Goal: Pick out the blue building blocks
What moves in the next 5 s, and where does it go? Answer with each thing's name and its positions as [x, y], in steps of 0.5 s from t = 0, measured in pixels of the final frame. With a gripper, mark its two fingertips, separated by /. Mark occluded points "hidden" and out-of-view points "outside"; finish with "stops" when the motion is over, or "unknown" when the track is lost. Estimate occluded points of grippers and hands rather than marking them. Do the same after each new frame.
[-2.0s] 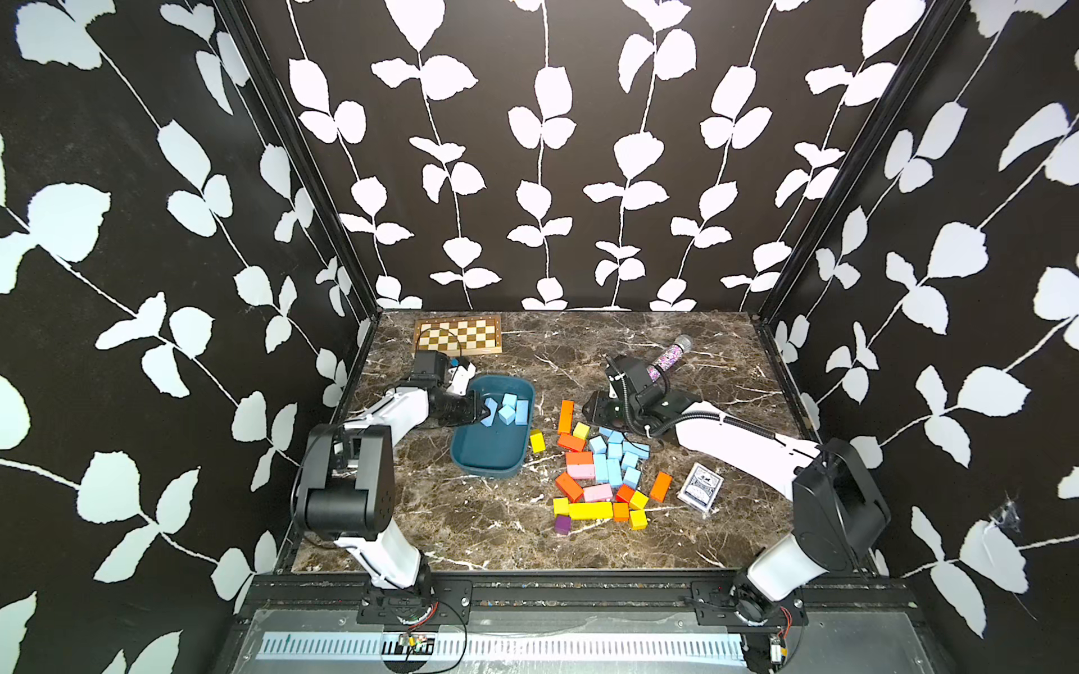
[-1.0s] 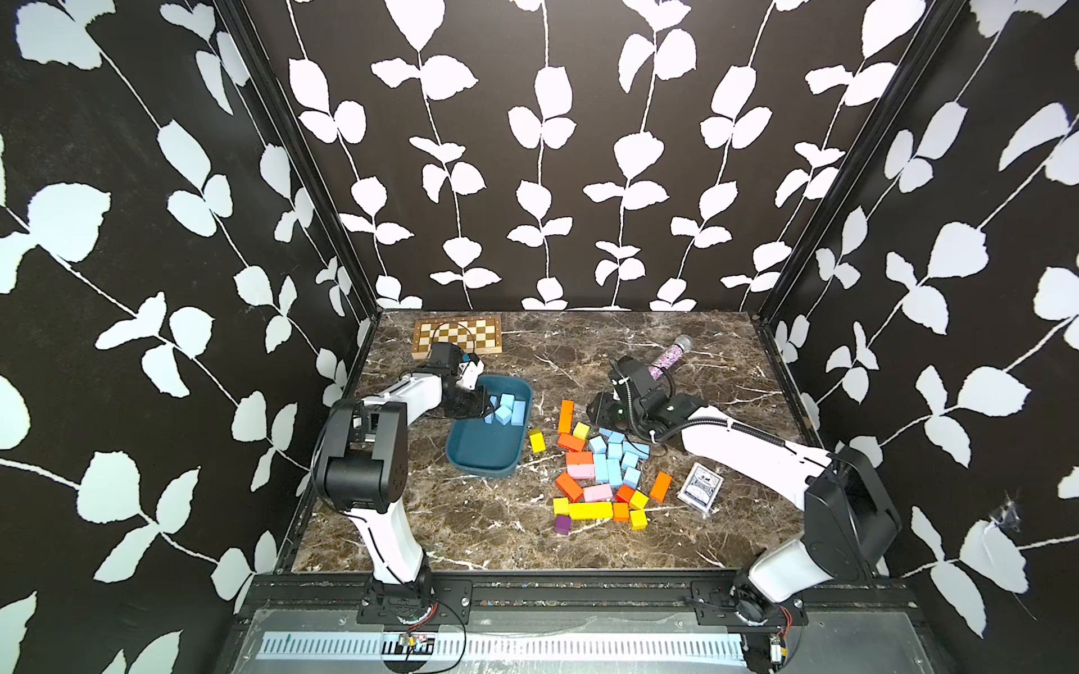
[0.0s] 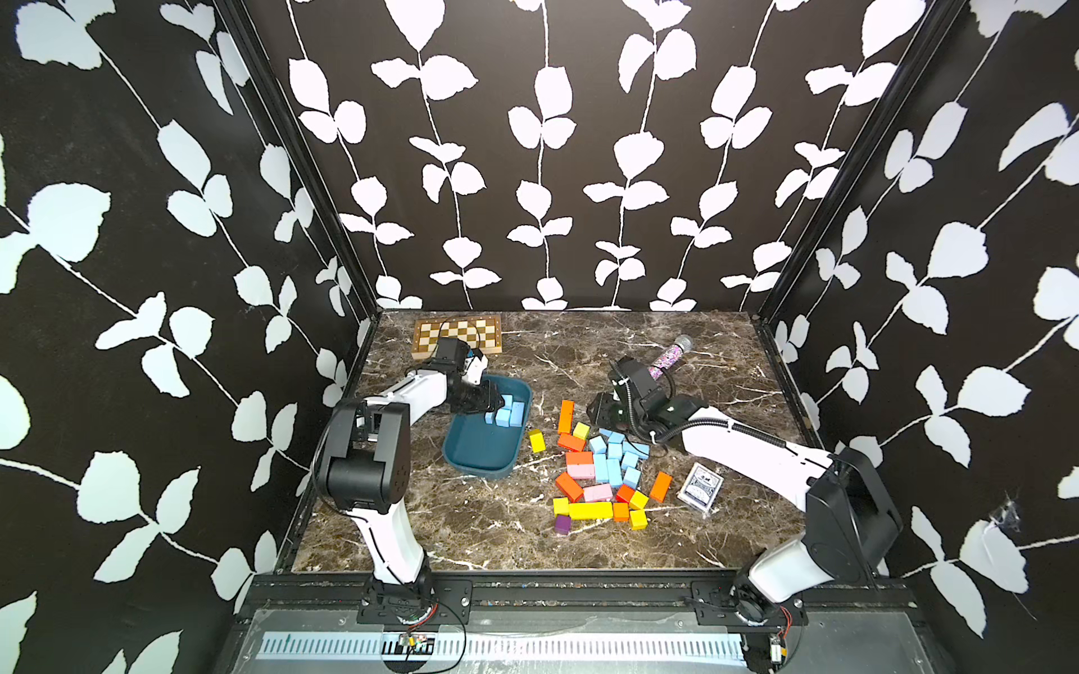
light blue cube: [605, 431] [605, 431] [605, 431] [605, 431] [605, 431] [605, 431] [606, 429] [596, 414] [568, 396] [547, 399] [541, 401]
robot's left gripper: [486, 407]/[504, 404] [495, 407]/[512, 403] [488, 398]/[510, 396] [474, 399]/[498, 399] [468, 399]/[492, 398] [468, 400]/[492, 399] [469, 400]/[493, 399] [473, 397]/[497, 400] [519, 396]/[528, 422] [540, 392]/[543, 418] [542, 391]/[545, 413]
robot's right gripper: [588, 409]/[601, 414] [588, 409]/[601, 414] [586, 406]/[601, 410] [602, 421]/[618, 424] [598, 419]/[613, 423] [598, 421]/[613, 425] [599, 422]/[615, 426] [597, 418]/[606, 419] [566, 389]/[573, 393] [546, 398]/[551, 402] [540, 401]/[545, 404]

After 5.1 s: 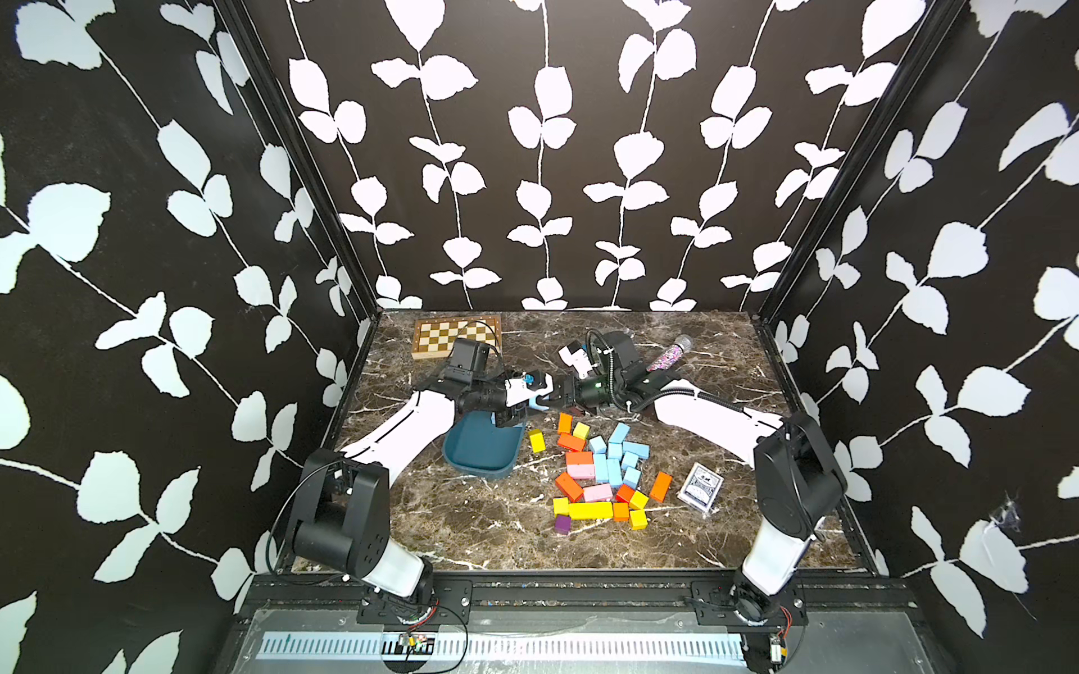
light blue cube: [539, 401] hidden hidden hidden [511, 431] stops
robot's left gripper: [542, 393]/[545, 413] [538, 404]/[538, 416] [503, 430]/[500, 441] [514, 431]/[510, 442] [517, 425]/[511, 442] [518, 420]/[514, 439] [518, 402]/[515, 429] [539, 361]/[543, 388] [591, 376]/[596, 399] [609, 388]/[618, 407] [623, 393]/[630, 406]
robot's right gripper: [539, 401]/[544, 405] [545, 404]/[555, 410] [573, 403]/[584, 408] [579, 409]/[590, 415] [580, 409]/[591, 414] [580, 409]/[591, 414] [589, 406]/[601, 412] [624, 404]/[637, 412] [646, 405]/[658, 414] [657, 419]/[669, 429] [665, 429]/[677, 439]

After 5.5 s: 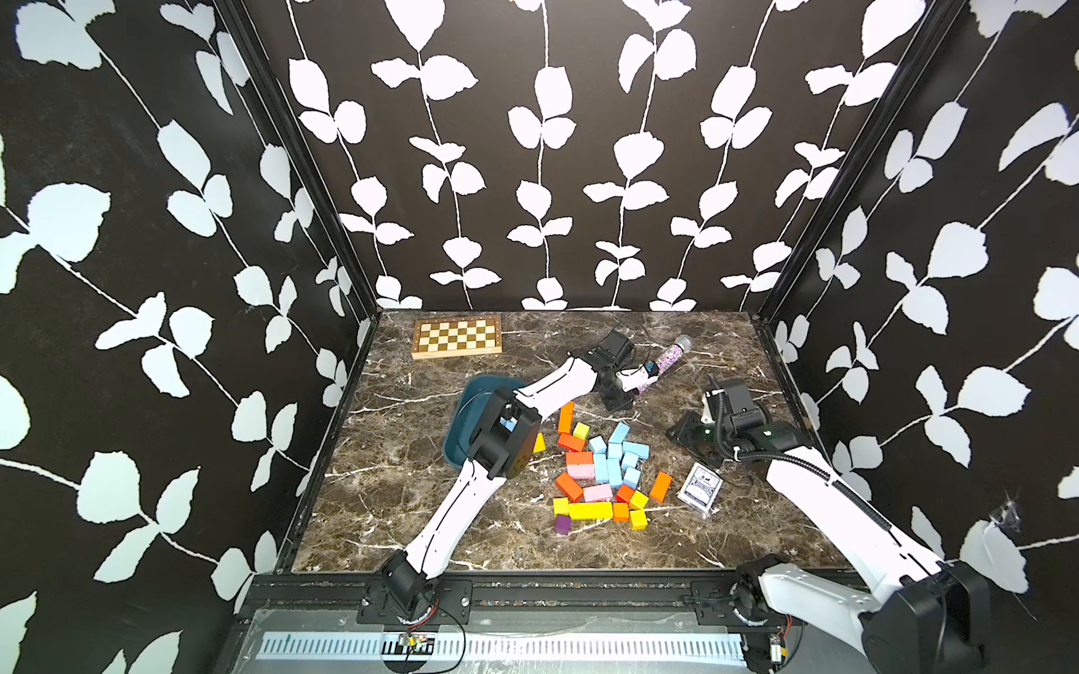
long light blue block: [619, 433] [619, 433] [619, 433] [619, 433] [619, 433] [619, 433] [619, 433] [619, 433] [619, 433] [619, 431] [602, 382]
robot's left gripper: [625, 398]/[629, 405] [578, 371]/[584, 378] [479, 399]/[488, 402] [481, 391]/[490, 393] [480, 385]/[494, 388] [484, 379]/[499, 382] [504, 384]/[521, 391] [501, 387]/[520, 394] [501, 389]/[520, 395] [502, 389]/[520, 396] [524, 377]/[540, 387]
robot's right gripper: [668, 432]/[680, 441] [649, 417]/[660, 425] [608, 412]/[620, 419] [603, 410]/[614, 416] [604, 408]/[616, 414] [609, 413]/[621, 419] [613, 429]/[629, 435] [614, 428]/[631, 433] [612, 430]/[627, 434] [613, 428]/[622, 430] [596, 376]/[604, 379]

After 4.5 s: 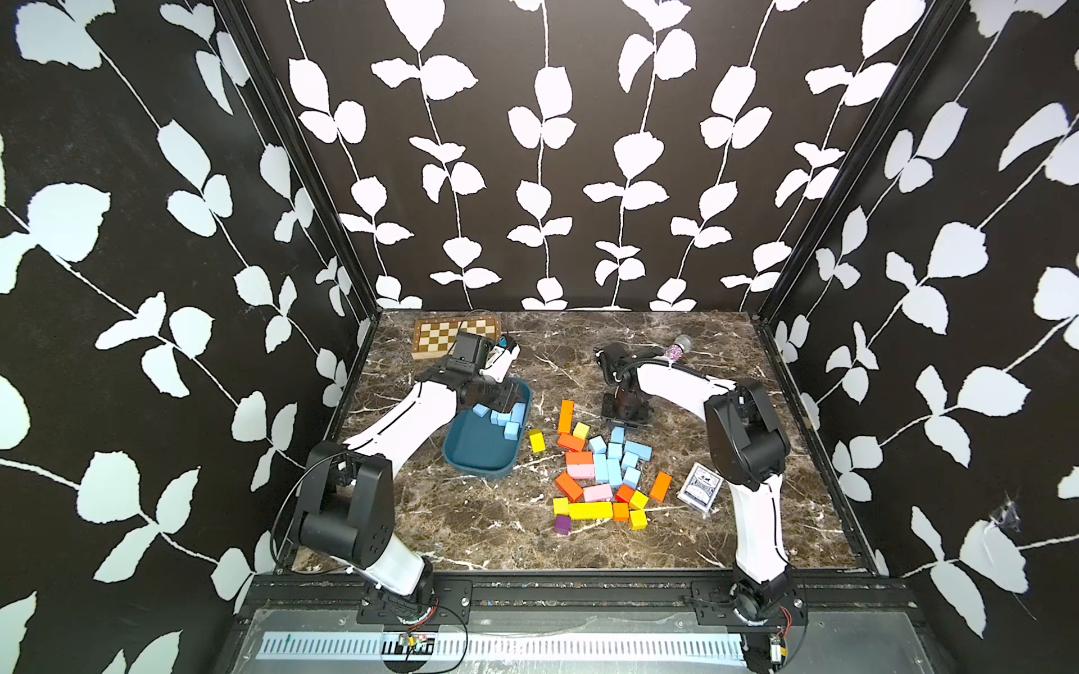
long light blue block: [619, 431] [602, 382] [583, 361] [577, 361] [570, 368] [559, 375] [545, 381] hidden hidden [482, 436] [482, 436]
robot's left gripper: [502, 389]/[520, 396] [524, 377]/[540, 387] [546, 378]/[556, 394] [559, 377]/[564, 401] [565, 374]/[569, 395] [569, 379]/[571, 389] [553, 386]/[559, 394] [490, 424]/[500, 428] [477, 440]/[487, 442] [471, 431]/[491, 436] [477, 402]/[501, 411]
robot's right gripper: [613, 428]/[622, 430] [596, 376]/[604, 379] [579, 357]/[584, 357] [575, 362]/[578, 358] [566, 375]/[568, 370] [564, 379]/[565, 373] [583, 375]/[596, 361] [584, 381]/[600, 376] [585, 387]/[601, 383] [591, 395]/[609, 393] [601, 401]/[620, 404]

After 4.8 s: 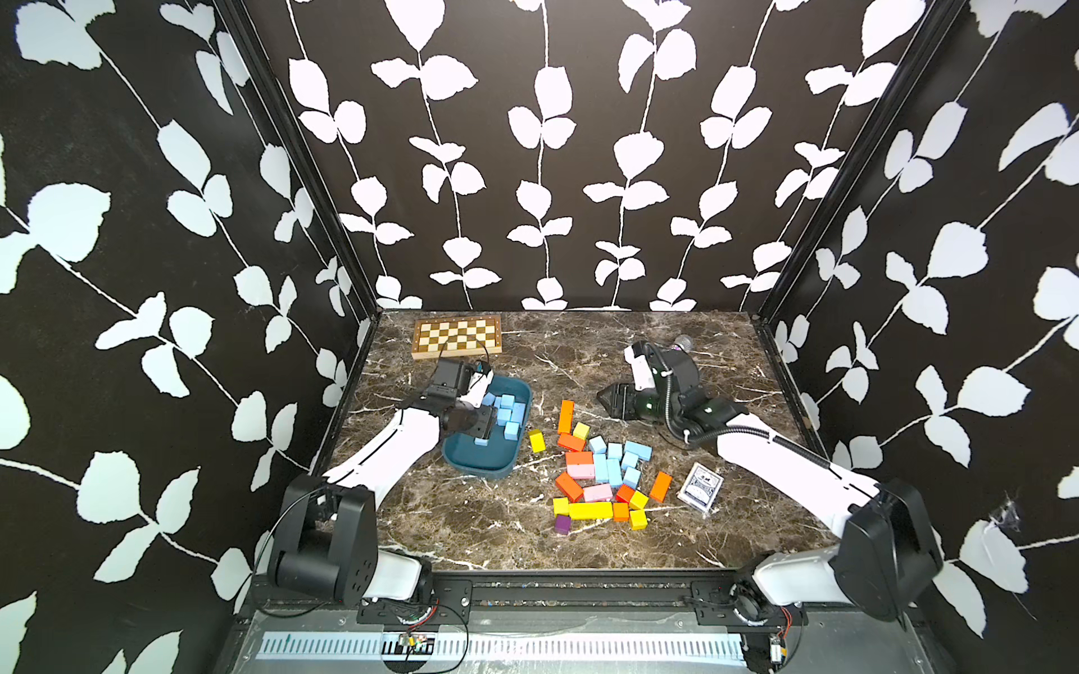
light blue cube: [597, 445] [597, 445] [597, 445] [597, 445] [597, 445] [598, 445] [597, 441] [574, 424] [556, 421] [552, 421] [538, 415]
robot's left gripper: [471, 415]/[494, 422] [501, 400]/[521, 417] [537, 419]/[543, 445] [551, 423]/[555, 450] [527, 421]/[541, 441] [519, 417]/[535, 435] [521, 417]/[536, 436] [545, 415]/[547, 446] [552, 412]/[554, 441] [552, 408]/[555, 432] [551, 411]/[553, 423]
robot's right gripper: [597, 395]/[616, 396] [609, 413]/[628, 417] [608, 427]/[628, 431] [598, 433]/[618, 436] [589, 444]/[607, 445] [587, 446]/[603, 445] [594, 443]/[603, 443] [565, 421]/[573, 423] [554, 420]/[560, 423] [551, 417]/[557, 420] [555, 415]/[567, 420]

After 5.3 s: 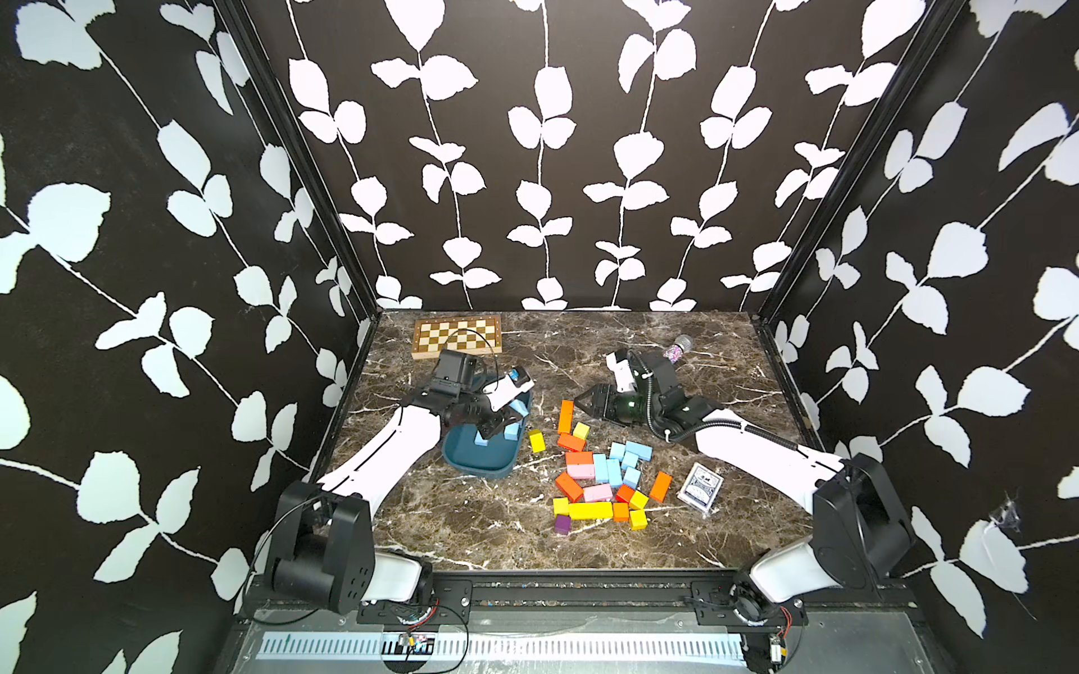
light blue cube: [519, 408] hidden hidden [499, 448] stops
light blue cube: [617, 452] [617, 452] [617, 452] [617, 452] [617, 452] [617, 452] [617, 452] [617, 452] [616, 453] [598, 437] [575, 415]
robot's left gripper: [516, 407]/[521, 416] [494, 433]/[503, 436] [490, 439]/[500, 441] [485, 432]/[504, 436] [487, 412]/[508, 419] [489, 415]/[508, 421] [490, 414]/[509, 420] [491, 416]/[510, 421] [492, 417]/[511, 423] [500, 413]/[517, 426] [531, 400]/[538, 426]
robot's right gripper: [575, 401]/[588, 408] [583, 403]/[597, 410] [584, 407]/[598, 414] [585, 413]/[600, 421] [599, 419]/[616, 425] [613, 450]/[634, 454] [602, 448]/[621, 452] [604, 448]/[623, 451] [609, 449]/[620, 450] [596, 435]/[605, 437] [574, 413]/[582, 416]

